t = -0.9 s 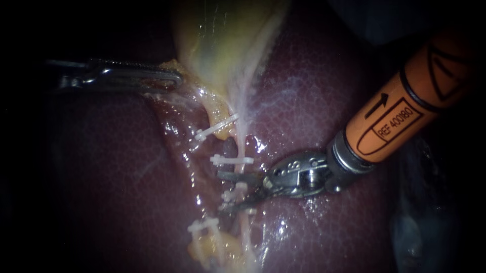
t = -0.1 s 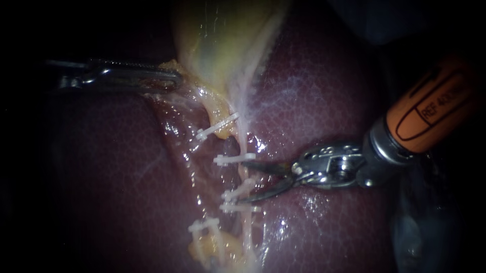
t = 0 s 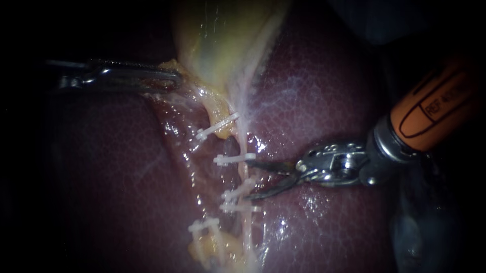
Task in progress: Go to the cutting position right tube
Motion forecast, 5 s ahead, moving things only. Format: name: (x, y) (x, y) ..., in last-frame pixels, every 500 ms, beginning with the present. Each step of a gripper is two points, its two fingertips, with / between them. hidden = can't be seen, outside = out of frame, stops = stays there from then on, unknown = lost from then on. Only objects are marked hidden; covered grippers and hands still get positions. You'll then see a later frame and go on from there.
pale pink tube with white clips: (245, 180) (245, 180) (245, 180) (239, 180) (234, 179) (228, 180) (215, 181) (217, 178) (225, 175) (229, 174) (226, 178)
right gripper: (246, 161)/(244, 199) (256, 157)/(251, 184) (250, 170)/(241, 181) (230, 170)/(230, 184) (210, 171)/(220, 190) (189, 175)/(211, 204) (168, 178)/(191, 211) (170, 170)/(189, 201) (184, 159)/(196, 175) (191, 154)/(199, 162) (185, 163)/(198, 175)

